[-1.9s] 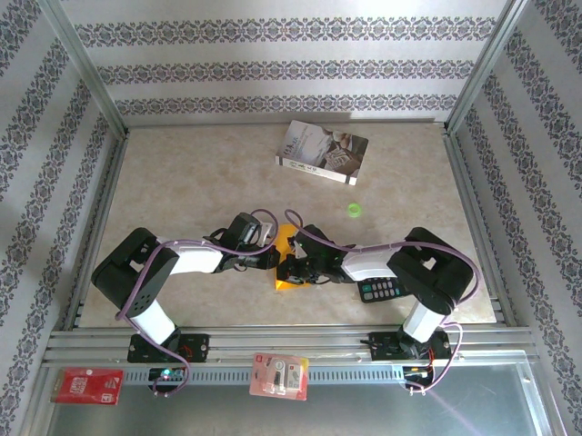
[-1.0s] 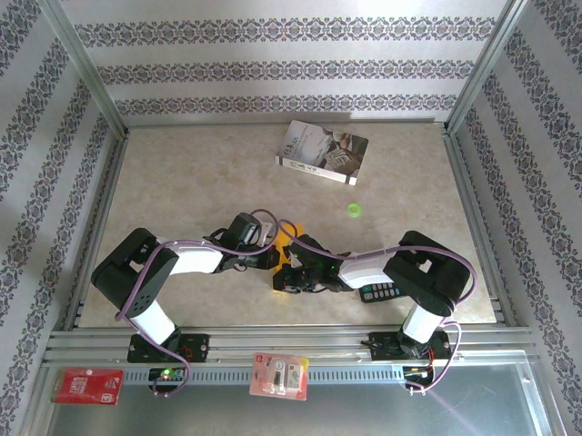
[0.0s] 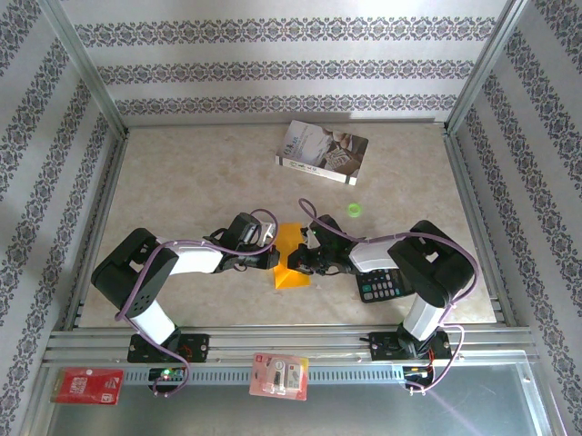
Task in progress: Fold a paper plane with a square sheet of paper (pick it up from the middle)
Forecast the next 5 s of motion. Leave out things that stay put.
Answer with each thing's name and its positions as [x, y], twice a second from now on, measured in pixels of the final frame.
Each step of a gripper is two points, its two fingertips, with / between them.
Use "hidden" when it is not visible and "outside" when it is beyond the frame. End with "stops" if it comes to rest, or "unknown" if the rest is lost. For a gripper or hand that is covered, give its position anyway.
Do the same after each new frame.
robot's left gripper: [278, 260]/[278, 260] [266, 255]/[275, 256] [277, 281]/[277, 281] [284, 280]/[284, 280] [283, 281]/[283, 281] [279, 285]/[279, 285] [275, 291]/[275, 291] [279, 286]/[279, 286] stops

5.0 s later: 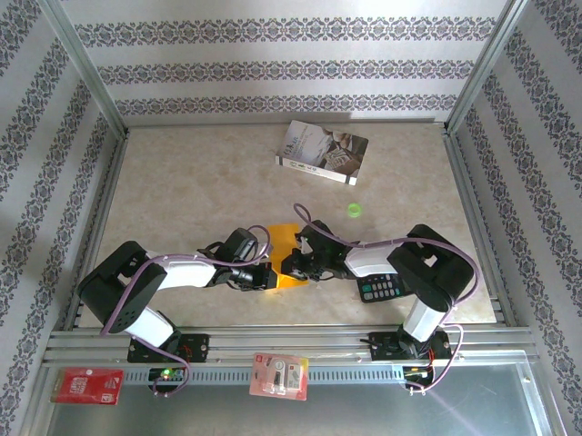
robot's right gripper: [281, 272]/[282, 273] [280, 276]/[281, 277] [282, 276]/[282, 276] [287, 270]/[287, 270] [296, 261]/[297, 261] [296, 254]/[296, 254] [279, 274]/[279, 274] stops

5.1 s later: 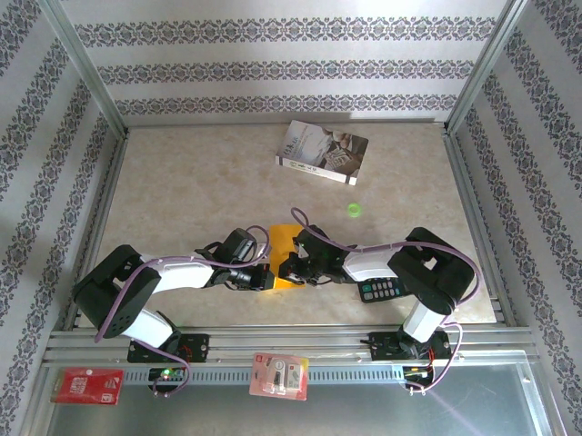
orange sheet of paper: [286, 256] [286, 256] [286, 256] [286, 256] [285, 256] [283, 256] [282, 257] [282, 255] [276, 252] stops
robot's left gripper: [273, 286]/[273, 286] [273, 286]/[273, 286] [273, 286]/[273, 286] [273, 286]/[273, 286] [272, 286]/[272, 286] [268, 285]/[270, 285] [271, 254]/[271, 254] [273, 258]/[273, 258] [267, 257]/[267, 257] stops
robot's right gripper: [279, 277]/[279, 277] [279, 277]/[280, 277] [285, 273]/[285, 273] [292, 258]/[292, 258] [293, 257]/[293, 257] [306, 243]/[307, 243] [300, 260]/[308, 261] [287, 278]/[293, 279] [293, 275]/[301, 276] stops

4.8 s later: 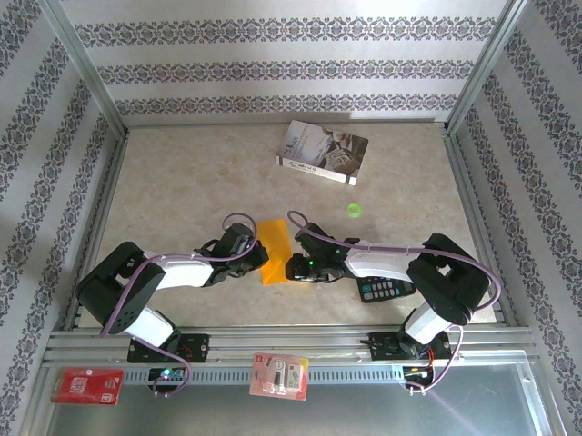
orange sheet of paper: [276, 252] [276, 251] [275, 250] [275, 250] [275, 250] [275, 251] [275, 251] [302, 221] [296, 250] [281, 255] [281, 255]
robot's left gripper: [266, 256]/[266, 256] [266, 256]/[266, 256] [266, 256]/[266, 256] [265, 257]/[265, 257] [265, 257]/[265, 257] [265, 257]/[265, 257] [264, 257]/[266, 256] [251, 225]/[266, 220] [226, 232]/[241, 223] [251, 241]/[259, 234] [269, 233]/[275, 228]
robot's right gripper: [289, 275]/[297, 276] [285, 274]/[294, 275] [280, 268]/[289, 270] [280, 263]/[291, 266] [281, 262]/[290, 264] [285, 270]/[290, 272] [290, 269]/[290, 269] [312, 237]/[312, 237] [291, 271]/[291, 271] [276, 279]/[277, 278] [272, 279]/[275, 277]

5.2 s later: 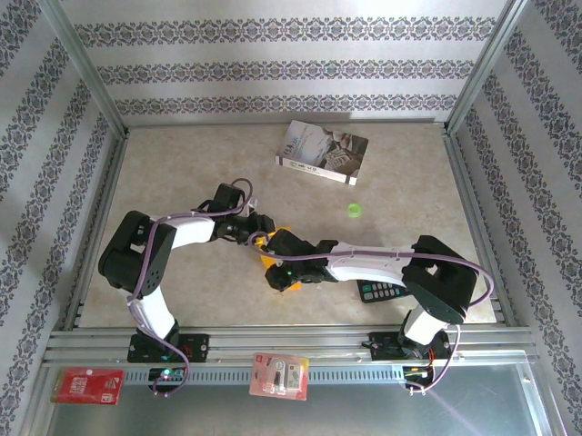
robot's right gripper: [271, 279]/[275, 277] [274, 281]/[280, 277] [275, 276]/[278, 275] [280, 268]/[280, 268] [284, 263]/[284, 263] [286, 261]/[286, 261] stops

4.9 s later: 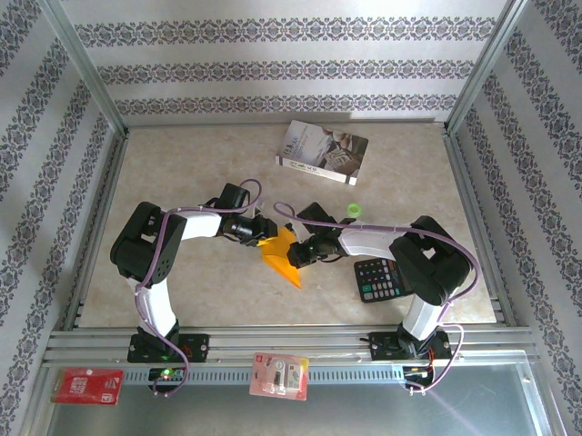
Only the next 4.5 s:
robot's left gripper: [273, 240]/[279, 237] [273, 240]/[279, 237] [273, 240]/[279, 237] [274, 240]/[279, 237] [274, 240]/[279, 237] [273, 240]/[279, 237] [274, 227]/[283, 222] [254, 222]/[262, 218] [280, 264]/[281, 263] [292, 269]/[292, 268]

